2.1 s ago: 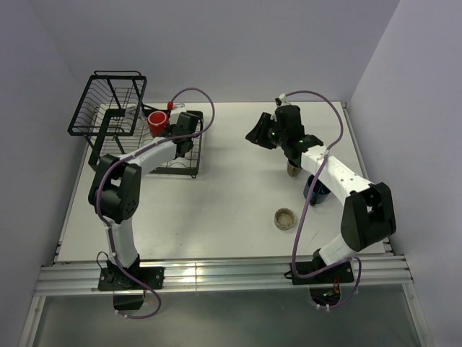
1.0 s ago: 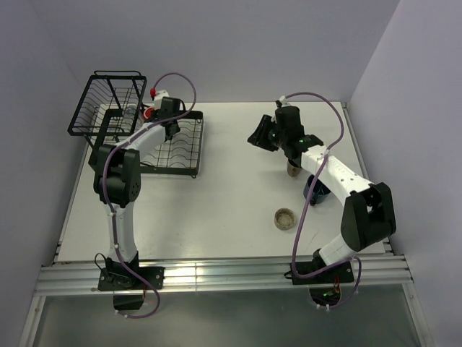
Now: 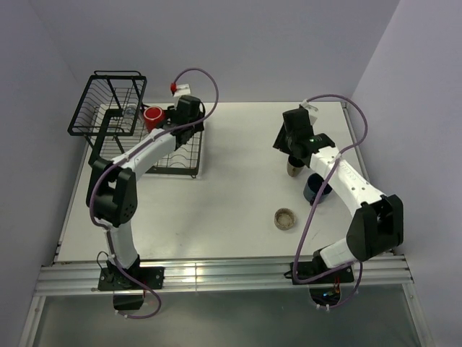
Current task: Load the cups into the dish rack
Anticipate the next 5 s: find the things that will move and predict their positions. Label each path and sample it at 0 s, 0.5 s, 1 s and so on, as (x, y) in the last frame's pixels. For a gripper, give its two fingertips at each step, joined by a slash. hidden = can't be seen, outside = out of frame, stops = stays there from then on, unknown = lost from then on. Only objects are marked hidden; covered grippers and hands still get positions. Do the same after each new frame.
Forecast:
brown ribbed mug: (295, 166) (295, 166) (295, 166) (296, 166) (288, 152) (247, 131) (226, 117) (220, 117) (217, 120) stops
robot's left gripper: (182, 126)/(196, 123) (195, 134)/(210, 132) (194, 135)/(210, 133) (194, 137)/(210, 135) (191, 137)/(209, 134) (203, 132)/(215, 126) (213, 128)/(219, 122) stops
robot's right gripper: (279, 143)/(289, 147) (289, 149)/(299, 153) (287, 155)/(296, 159) (290, 162)/(290, 162) (285, 148)/(285, 148) (245, 122)/(245, 122) (228, 108)/(228, 108) (223, 110)/(223, 110) (220, 114)/(220, 114) stops

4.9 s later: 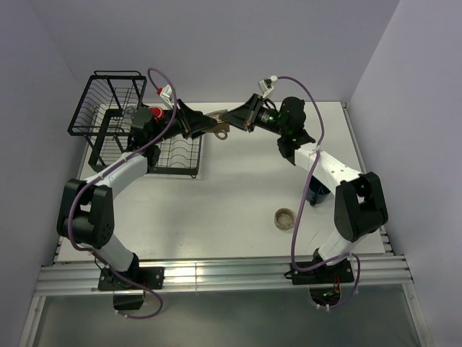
brown ribbed mug: (216, 122) (214, 124) (206, 118) (183, 103) (182, 112) (181, 119) stops
robot's left gripper: (214, 126)/(216, 121) (211, 127)/(213, 122) (200, 121)/(206, 116) (171, 106)/(186, 101) (172, 115)/(188, 112) (171, 120)/(187, 119) (172, 123)/(187, 122) (172, 123)/(187, 123) (172, 124)/(187, 124) (170, 120)/(189, 120) (171, 122)/(190, 122)
robot's right gripper: (219, 117)/(219, 117) (219, 118)/(221, 120) (230, 120)/(233, 123) (247, 123)/(252, 126) (252, 133)/(258, 136) (252, 134)/(258, 137) (253, 135)/(258, 138) stops

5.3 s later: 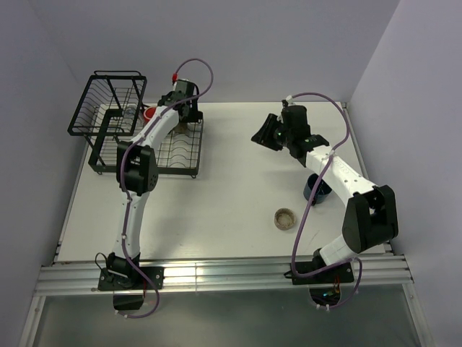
dark blue mug: (318, 188) (318, 188) (318, 188) (318, 188) (318, 188) (318, 188) (315, 187) (304, 174) (278, 143) (246, 125) (232, 122)
robot's left gripper: (170, 120)/(190, 120) (169, 111)/(190, 110) (180, 116)/(203, 115) (195, 129)/(217, 129) (196, 129)/(218, 129) (196, 129)/(219, 129) (199, 133)/(221, 133) (205, 135)/(225, 134) (217, 131)/(229, 127) (225, 132)/(229, 128) (227, 133)/(228, 129)
robot's right gripper: (253, 138)/(259, 141) (258, 136)/(265, 139) (291, 139)/(299, 143) (310, 165)/(318, 171) (309, 174)/(317, 180) (305, 177)/(312, 182) (308, 180)/(309, 181) (301, 164)/(302, 164) (268, 132)/(269, 132) (242, 115)/(243, 115) (231, 114)/(231, 114)

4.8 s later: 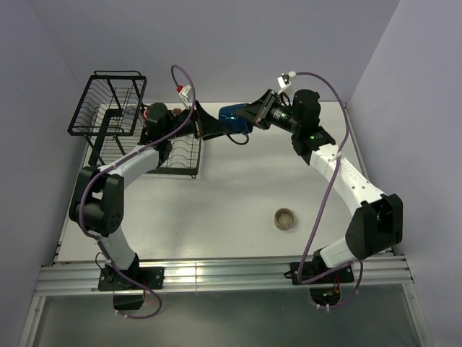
dark blue mug: (236, 120) (227, 124) (226, 126) (225, 126) (225, 127) (224, 127) (222, 126) (219, 125) (201, 114) (188, 124) (170, 131)
robot's left gripper: (226, 132)/(229, 128) (227, 133)/(227, 129) (227, 132)/(227, 129) (227, 132)/(226, 129) (226, 133)/(226, 130) (225, 132)/(225, 129) (222, 131)/(224, 128) (214, 130)/(222, 126) (188, 121)/(208, 116) (175, 127)/(197, 125) (157, 133)/(179, 130)
robot's right gripper: (235, 112)/(235, 112) (229, 115)/(229, 116) (228, 118)/(228, 118) (228, 119)/(228, 119) (228, 120)/(228, 120) (227, 120)/(227, 120) (225, 121)/(225, 123) (235, 122)/(235, 126) (248, 125)/(251, 129) (251, 131)/(255, 134) (250, 133)/(254, 136)

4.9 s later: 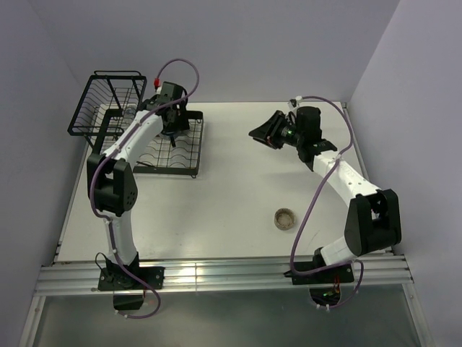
dark blue mug: (171, 130) (165, 139) (160, 143) stops
robot's left gripper: (158, 132)/(180, 129) (154, 142)/(175, 138) (149, 146)/(171, 141) (149, 147)/(171, 142) (148, 147)/(170, 142) (147, 147)/(170, 142) (145, 142)/(168, 136) (151, 142)/(175, 138) (164, 129)/(189, 126) (185, 135)/(209, 133) (188, 135)/(213, 133)
robot's right gripper: (250, 133)/(254, 137) (249, 135)/(253, 139) (248, 136)/(252, 139) (247, 137)/(251, 140) (246, 138)/(250, 141) (244, 138)/(249, 141) (244, 138)/(248, 141) (247, 141)/(252, 144) (254, 148)/(259, 150) (260, 186)/(264, 187) (273, 206)/(277, 208)

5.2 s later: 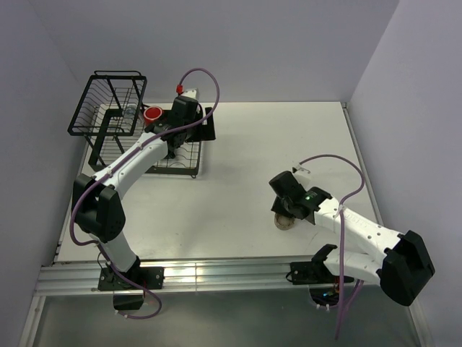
robot's right gripper: (275, 207)/(280, 209) (277, 213)/(282, 215) (273, 211)/(279, 214) (274, 212)/(280, 214) (275, 212)/(280, 214) (275, 213)/(280, 215) (278, 215)/(284, 218) (276, 214)/(285, 217) (272, 214)/(280, 217) (271, 215)/(280, 218) (272, 218)/(280, 220)

